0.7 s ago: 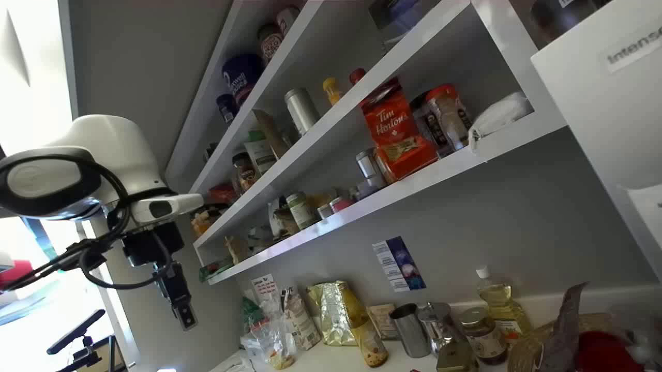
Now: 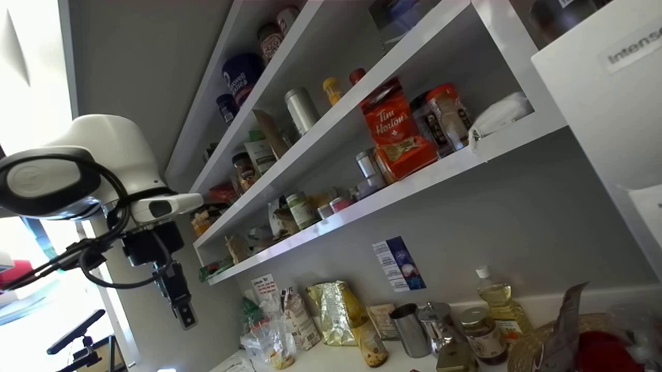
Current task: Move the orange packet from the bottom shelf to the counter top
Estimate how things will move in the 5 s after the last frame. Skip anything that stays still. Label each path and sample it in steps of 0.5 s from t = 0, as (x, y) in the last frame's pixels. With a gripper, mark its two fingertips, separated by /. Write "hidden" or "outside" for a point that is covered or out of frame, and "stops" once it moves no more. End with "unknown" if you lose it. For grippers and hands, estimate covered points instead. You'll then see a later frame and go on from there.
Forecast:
orange Tim Hortons packet: (396, 132) (396, 132) (396, 132) (396, 132) (396, 132) (396, 132) (396, 132) (393, 133) (387, 135) (381, 137) (346, 174)
gripper: (192, 328)/(185, 317) (215, 316)/(208, 310) (310, 257)/(296, 266) (361, 209)/(344, 225) (378, 167)/(361, 188) (382, 144)/(367, 168) (398, 140)/(382, 163) (399, 149)/(390, 160) (398, 150)/(397, 151) (391, 152)/(391, 153) (345, 184)/(344, 185)

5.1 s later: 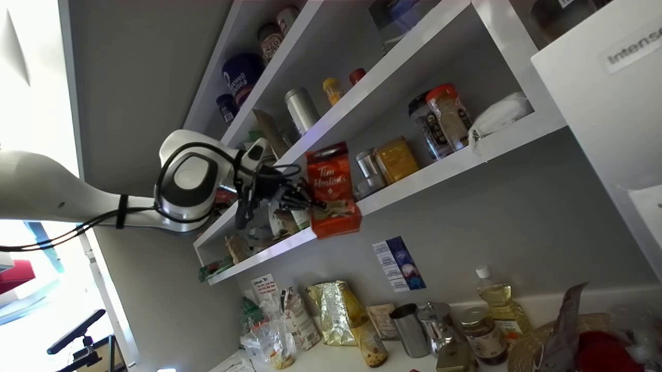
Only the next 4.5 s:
orange Tim Hortons packet: (332, 191) (287, 277) (283, 308) (281, 335) (279, 348) (278, 357) (276, 362) (279, 362) stops
gripper: (329, 208)/(329, 208) (280, 289)/(280, 289) (266, 341)/(265, 341) (271, 350)/(271, 350) (273, 358)/(272, 358) outside outside outside outside (241, 353)/(217, 354)

